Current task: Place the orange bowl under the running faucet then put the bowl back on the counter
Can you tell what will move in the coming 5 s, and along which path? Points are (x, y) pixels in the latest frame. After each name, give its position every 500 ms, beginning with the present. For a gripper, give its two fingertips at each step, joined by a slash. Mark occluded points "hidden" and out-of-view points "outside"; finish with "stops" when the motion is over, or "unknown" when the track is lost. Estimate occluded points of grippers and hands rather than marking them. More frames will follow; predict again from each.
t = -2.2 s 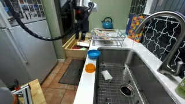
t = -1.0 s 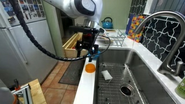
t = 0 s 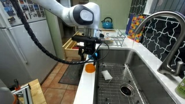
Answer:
gripper: (94, 65)/(83, 62) (95, 66)/(83, 64) (95, 68)/(83, 66) (97, 69)/(85, 67) (98, 69)/(86, 68) (98, 70)/(87, 68) (99, 70)/(87, 68) (99, 70)/(87, 68) (99, 70)/(87, 68) (96, 66)/(84, 63) (94, 64)/(82, 60)

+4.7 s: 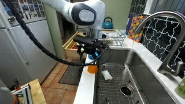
gripper: (94, 64)/(82, 60) (94, 64)/(82, 59) (94, 65)/(84, 57) (96, 67)/(89, 56) (100, 73)/(95, 61) (98, 73)/(95, 61) (97, 74)/(95, 62) (96, 72)/(95, 60) (96, 72)/(95, 61) (95, 70)/(95, 65) (95, 67)/(94, 63)

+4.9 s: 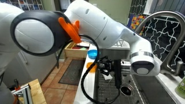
orange bowl: (92, 67) (91, 61) (94, 59) (98, 58) (109, 60) (118, 57) (122, 55) (125, 53) (128, 51) (129, 48) (130, 49)
gripper: (95, 68)/(94, 63) (94, 63)/(94, 59) (95, 59)/(93, 54) (102, 57)/(98, 54) (112, 57)/(107, 56) (120, 53)/(115, 54) (123, 51)/(119, 52) (128, 48)/(124, 50) (127, 47)/(124, 49) (128, 44)/(125, 47) (129, 45)/(126, 47)

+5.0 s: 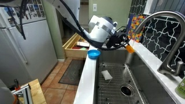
orange bowl: (130, 49) (126, 51) (122, 53) (119, 53) (115, 55) (109, 57) (101, 59) (95, 61) (91, 62) (89, 63) (89, 62)
gripper: (129, 45)/(126, 47) (127, 46)/(124, 49) (121, 49)/(118, 52) (119, 49)/(116, 52) (115, 50)/(112, 52) (109, 52)/(107, 54) (102, 54)/(99, 57) (95, 56)/(92, 58) (91, 57)/(88, 59) (89, 58)/(86, 60) (88, 59)/(85, 61)

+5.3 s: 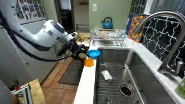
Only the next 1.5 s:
gripper: (89, 56)/(83, 61) (90, 53)/(83, 58) (92, 45)/(84, 46) (91, 43)/(84, 40)

